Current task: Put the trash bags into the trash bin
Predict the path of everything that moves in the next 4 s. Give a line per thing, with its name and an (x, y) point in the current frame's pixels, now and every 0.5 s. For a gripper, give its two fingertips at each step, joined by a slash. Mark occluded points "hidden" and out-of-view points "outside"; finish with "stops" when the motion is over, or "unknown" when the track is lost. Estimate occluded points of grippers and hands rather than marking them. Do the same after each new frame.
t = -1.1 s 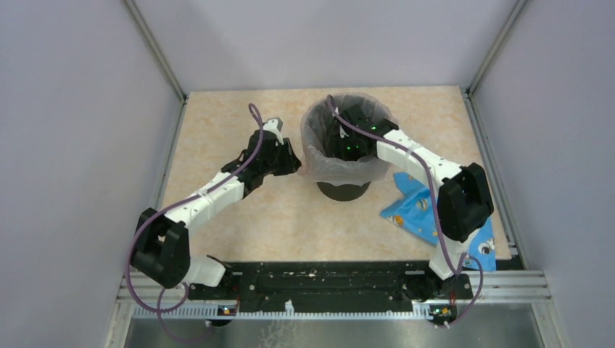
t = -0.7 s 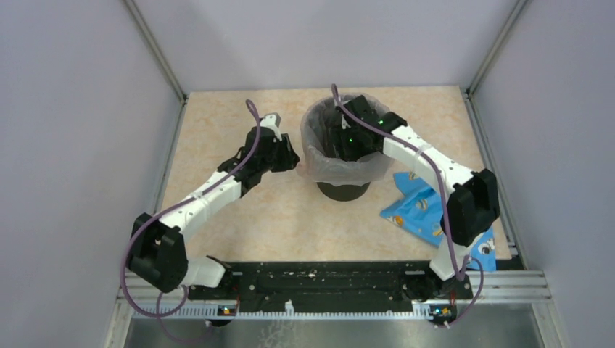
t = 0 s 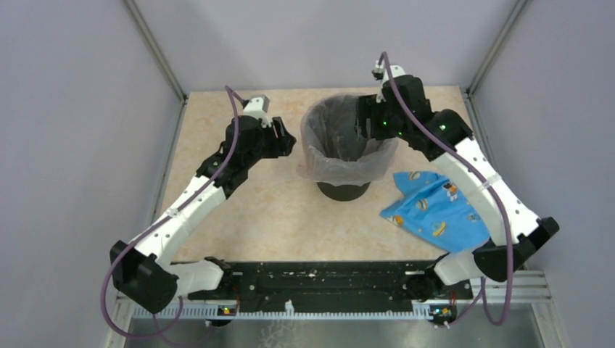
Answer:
robot's left gripper: (280, 140)/(295, 139) (285, 129)/(305, 130) (303, 132)/(321, 134) (306, 132)/(324, 135) (301, 128)/(322, 131) (286, 113)/(312, 119) (275, 128)/(301, 134) (274, 134)/(300, 139) (274, 134)/(300, 140)
robot's right gripper: (356, 128)/(381, 123) (381, 131)/(411, 131) (372, 129)/(392, 130) (379, 131)/(383, 131) (366, 131)/(396, 133) (379, 118)/(410, 120) (395, 121)/(427, 123) (398, 126)/(429, 128) (398, 126)/(430, 127)

